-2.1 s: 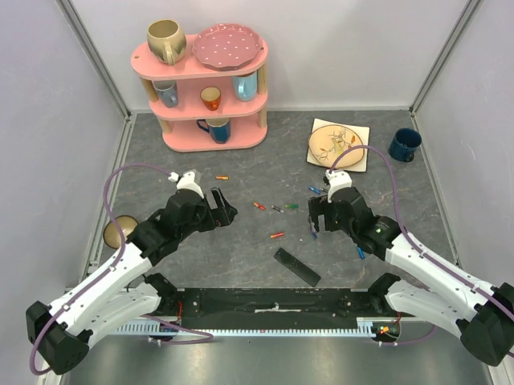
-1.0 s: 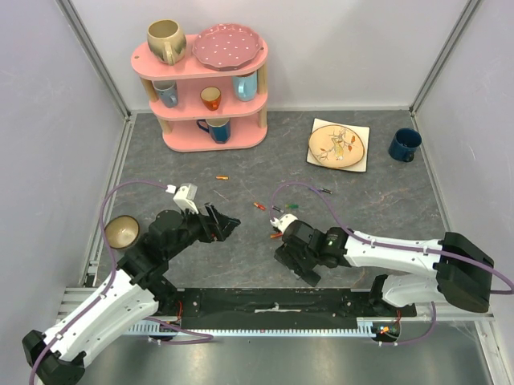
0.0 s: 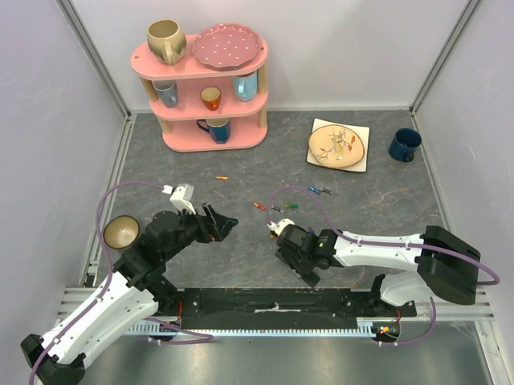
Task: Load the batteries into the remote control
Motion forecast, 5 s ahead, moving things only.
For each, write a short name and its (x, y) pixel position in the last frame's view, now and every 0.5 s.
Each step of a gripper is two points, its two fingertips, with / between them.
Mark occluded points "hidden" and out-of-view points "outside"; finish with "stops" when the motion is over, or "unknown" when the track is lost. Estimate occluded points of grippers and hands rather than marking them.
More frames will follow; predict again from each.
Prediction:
black remote control: (298, 267) (272, 251) (252, 239) (250, 238) (250, 238) (250, 238) (250, 238) (250, 238) (250, 238) (250, 238) (244, 240)
robot's left gripper: (219, 220)/(236, 220) (206, 213)/(224, 211) (198, 213)/(215, 209) (202, 217)/(219, 212) (210, 222)/(226, 216) (235, 228)/(257, 217) (235, 235)/(255, 222) (235, 233)/(249, 221) (238, 231)/(251, 222) (238, 232)/(247, 226) (235, 230)/(243, 226)
robot's right gripper: (294, 271)/(303, 264) (270, 246)/(280, 241) (247, 239)/(257, 236) (244, 241)/(262, 236) (258, 226)/(284, 220) (285, 228)/(313, 221) (291, 226)/(318, 221) stops

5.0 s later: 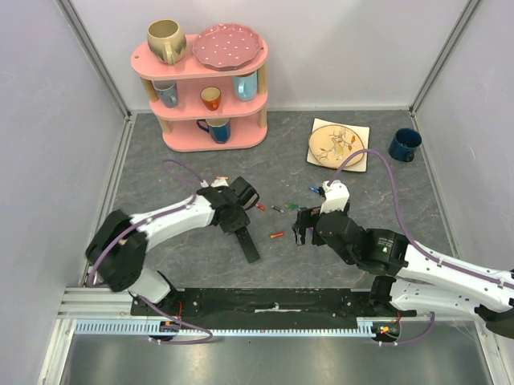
black remote control: (244, 240) (252, 202) (251, 206) (250, 209) (249, 212) (249, 212) (250, 213) (250, 213) (251, 213) (265, 206) (281, 203)
robot's left gripper: (235, 230)/(243, 225) (246, 187)/(253, 187) (248, 184)/(248, 184) (252, 190)/(250, 191) (250, 195)/(248, 196) (250, 195)/(248, 196) (251, 196)/(249, 197) (251, 195)/(249, 196) (251, 194)/(248, 196) (248, 184)/(246, 188) (247, 186)/(262, 183)
robot's right gripper: (293, 225)/(321, 219) (302, 212)/(331, 207) (293, 210)/(317, 201) (271, 218)/(289, 207) (270, 223)/(277, 216) (254, 229)/(261, 221) (246, 228)/(251, 220) (245, 228)/(247, 222) (246, 227)/(247, 223) (256, 226)/(260, 220) (289, 222)/(299, 215)

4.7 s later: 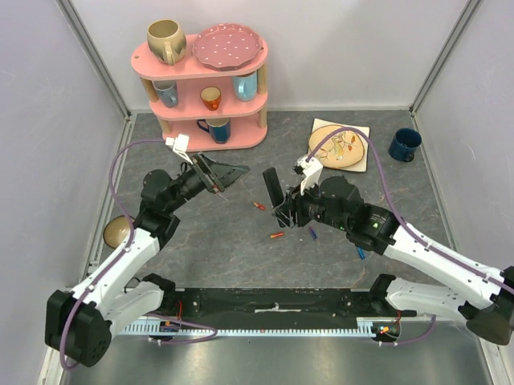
black remote control: (276, 197) (286, 209) (284, 213) (282, 213) (282, 213) (280, 213) (263, 207) (251, 209) stops
black battery cover: (283, 217) hidden hidden hidden hidden hidden (273, 222) (264, 223) stops
robot's left gripper: (240, 168)/(248, 168) (250, 194)/(266, 189) (267, 200)/(282, 197) (277, 208)/(285, 206) (282, 205)/(284, 204) (282, 205)/(283, 204) (262, 196)/(264, 196) (250, 196)/(251, 196) (252, 199)/(253, 199) stops
robot's right gripper: (273, 211)/(281, 205) (290, 224)/(300, 217) (282, 228)/(292, 221) (279, 227)/(289, 221) (279, 228)/(289, 222) (271, 231)/(293, 217) (289, 221)/(313, 211) (275, 225)/(291, 222) (264, 220)/(277, 219) (259, 222)/(269, 221) (260, 222)/(267, 222)

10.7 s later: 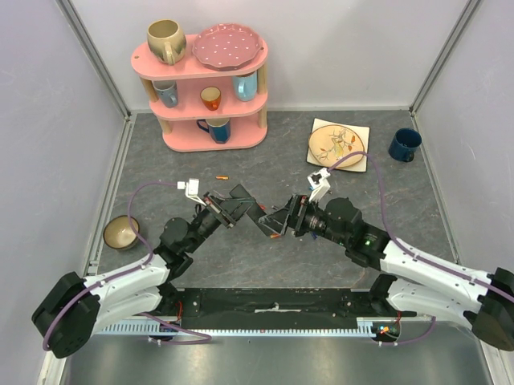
black remote control: (252, 210) (260, 213) (267, 216) (268, 216) (267, 216) (267, 215) (267, 215) (266, 215) (266, 215) (265, 214) (258, 213)
black battery cover: (265, 226) (271, 230) (276, 234) hidden hidden hidden hidden hidden hidden (279, 235) (283, 236)
robot's left gripper: (253, 198)/(254, 198) (262, 204)/(263, 204) (269, 205)/(269, 204) (270, 203)/(270, 203) (270, 203)/(270, 202) (270, 203)/(270, 202) (270, 202)/(270, 202) (268, 203)/(269, 202) (268, 202)/(269, 201) (267, 200)/(268, 200) (261, 201)/(262, 201)
robot's right gripper: (260, 219)/(276, 217) (278, 214)/(301, 201) (276, 233)/(300, 217) (271, 240)/(294, 223) (271, 240)/(290, 225) (273, 239)/(287, 227) (274, 238)/(285, 229) (275, 238)/(285, 230) (275, 238)/(285, 230) (274, 237)/(284, 229) (278, 234)/(288, 226)

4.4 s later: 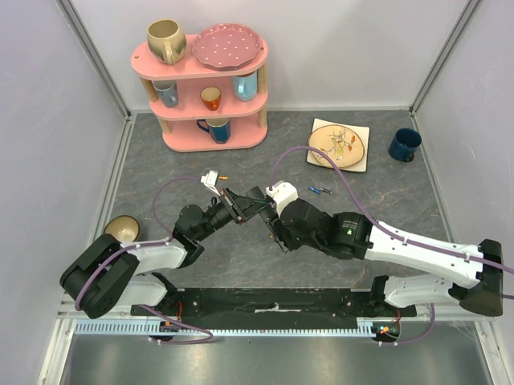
black remote control: (266, 214) (261, 212) (248, 219) (243, 227) (242, 229) (242, 230) stops
black battery cover: (279, 235) (283, 236) hidden hidden (332, 213) stops
blue battery: hidden hidden (361, 252) (361, 252) (361, 252) (361, 252) (361, 252) (361, 252) (359, 253) (354, 254) (348, 254)
robot's left gripper: (268, 201)/(268, 200) (262, 200)/(262, 200) (249, 209)/(249, 208) (244, 215)/(245, 215) (244, 217)/(244, 217) (244, 220)/(244, 219) stops
robot's right gripper: (275, 237)/(285, 229) (276, 236)/(286, 228) (320, 213)/(331, 210) (329, 220)/(340, 219) (324, 216)/(342, 215) (325, 205)/(350, 205) (338, 223)/(358, 226) (344, 241)/(362, 249) (346, 244)/(363, 252) (346, 247)/(357, 252) (347, 249)/(349, 249)

